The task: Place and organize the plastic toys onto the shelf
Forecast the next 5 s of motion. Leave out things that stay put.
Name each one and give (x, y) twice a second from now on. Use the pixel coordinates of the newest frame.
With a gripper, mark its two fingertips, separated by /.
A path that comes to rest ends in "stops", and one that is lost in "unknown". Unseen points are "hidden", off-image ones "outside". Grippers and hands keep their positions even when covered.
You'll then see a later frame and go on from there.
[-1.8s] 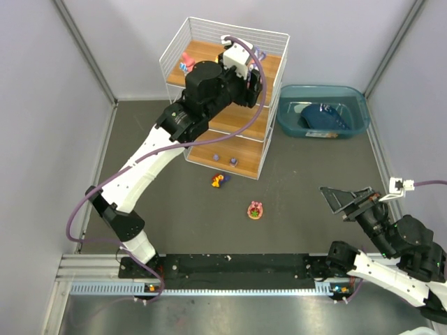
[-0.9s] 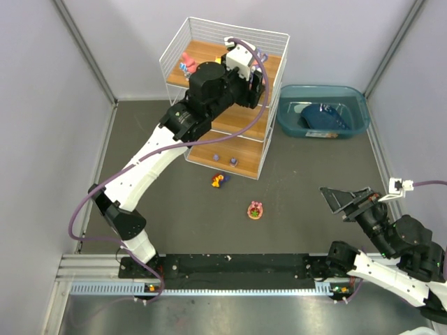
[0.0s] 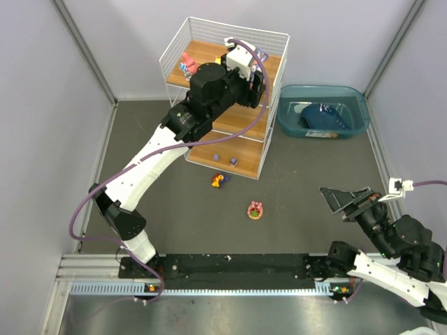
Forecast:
robot's left gripper: (246, 75)/(264, 85) (245, 75)/(265, 86) (240, 76)/(264, 88) (237, 78)/(260, 91) (232, 94)/(253, 109) (201, 135)/(219, 152) (207, 175)/(222, 187) (210, 181)/(224, 192) (214, 183)/(228, 193) (218, 181)/(233, 190) (219, 185)/(234, 192)
robot's right gripper: (321, 186)/(333, 190) (321, 186)/(333, 190) (321, 186)/(333, 190) (322, 186)/(332, 190) (322, 186)/(332, 190) (289, 195)/(308, 198) (272, 207)/(293, 208) (268, 210)/(290, 211) (266, 205)/(284, 209) (257, 202)/(274, 202) (256, 196)/(267, 197)

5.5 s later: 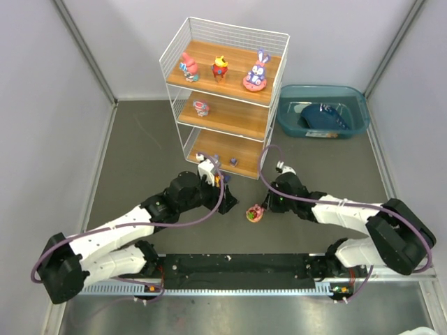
pink strawberry tart toy: (255, 214) (255, 214) (255, 214) (255, 214) (255, 214) (255, 214) (252, 210) (248, 199) (238, 172) (224, 136) (224, 125)
robot's left gripper: (223, 192)/(238, 201) (230, 198)/(247, 211) (233, 207)/(248, 226) (237, 203)/(252, 222) (243, 202)/(257, 221) (244, 201)/(258, 218) (251, 206)/(254, 210) (245, 197)/(250, 202) (235, 167)/(241, 171) (218, 131)/(224, 135) (218, 114)/(225, 118)
robot's right gripper: (262, 205)/(264, 206) (266, 211)/(271, 211) (268, 208)/(280, 209) (272, 205)/(285, 207) (274, 207)/(288, 209) stops

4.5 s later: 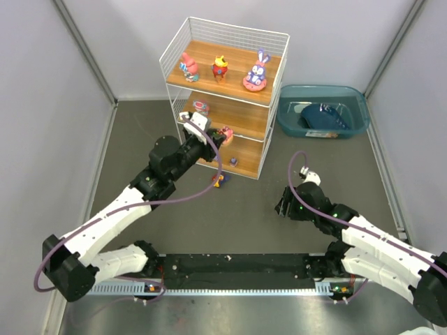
pink strawberry tart toy: (223, 135) (224, 125) (225, 118) stops
robot's left gripper: (218, 131)/(224, 135) (218, 114)/(225, 118) (219, 113)/(225, 116) (219, 112)/(225, 115) (220, 112)/(226, 115) (220, 111)/(227, 114) (218, 108)/(229, 114) (215, 104)/(229, 112) (194, 142)/(214, 154) (202, 181)/(220, 189) (210, 174)/(228, 183)

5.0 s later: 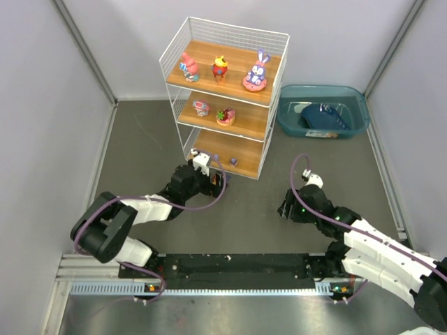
dark blue, red and yellow figurine: (220, 180) (220, 180) (225, 193) (232, 212) (239, 231) (241, 235) (239, 236) (238, 234) (237, 232) stops
robot's left gripper: (210, 175)/(228, 183) (211, 176)/(228, 184) (217, 179)/(226, 183) (222, 203)/(229, 208) (231, 229)/(238, 235) (234, 228)/(243, 237) (234, 227)/(244, 237) (225, 228)/(236, 240) (227, 225)/(238, 237) stops

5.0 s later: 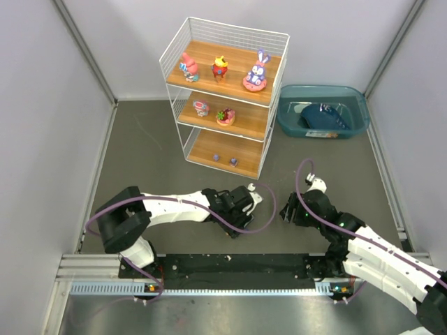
dark blue, red and yellow figurine: (236, 230) (236, 208) (237, 188) (241, 169) (245, 151) (248, 138) (249, 128) (250, 122) (251, 120) stops
robot's left gripper: (230, 226)/(237, 235) (232, 210)/(241, 219) (226, 185)/(237, 192) (232, 179)/(242, 187) (236, 153)/(248, 160) (236, 133)/(250, 139) (237, 122)/(250, 127) (241, 120)/(253, 125) (242, 117)/(255, 122) stops
robot's right gripper: (281, 213)/(295, 215) (281, 213)/(295, 215) (280, 213)/(294, 214) (276, 183)/(288, 182) (283, 184)/(296, 183) (288, 187)/(302, 186) (290, 187)/(304, 187) (291, 188)/(306, 188) (291, 190)/(310, 190) (291, 191)/(314, 191) (292, 192)/(315, 192)

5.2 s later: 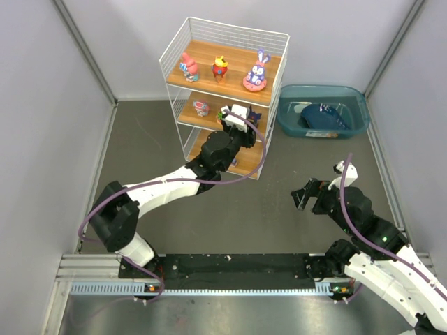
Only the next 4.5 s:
dark blue, red and yellow figurine: (252, 119) (253, 119) (254, 119) (254, 119) (253, 119) (251, 119) (252, 134) (252, 152) (252, 171) (249, 165)
robot's left gripper: (245, 118)/(257, 122) (246, 118)/(258, 122) (244, 117)/(260, 123) (246, 117)/(259, 121) (246, 117)/(258, 121) (246, 120)/(258, 123) (247, 120)/(258, 124) (239, 126)/(250, 130) (253, 170)/(258, 177) (250, 166)/(256, 172)
robot's right gripper: (292, 192)/(315, 192) (292, 192)/(315, 193) (292, 192)/(315, 193) (292, 192)/(315, 193) (292, 192)/(315, 193) (292, 192)/(315, 193) (292, 192)/(315, 193) (292, 192)/(315, 193) (290, 181)/(313, 180) (288, 181)/(310, 179)

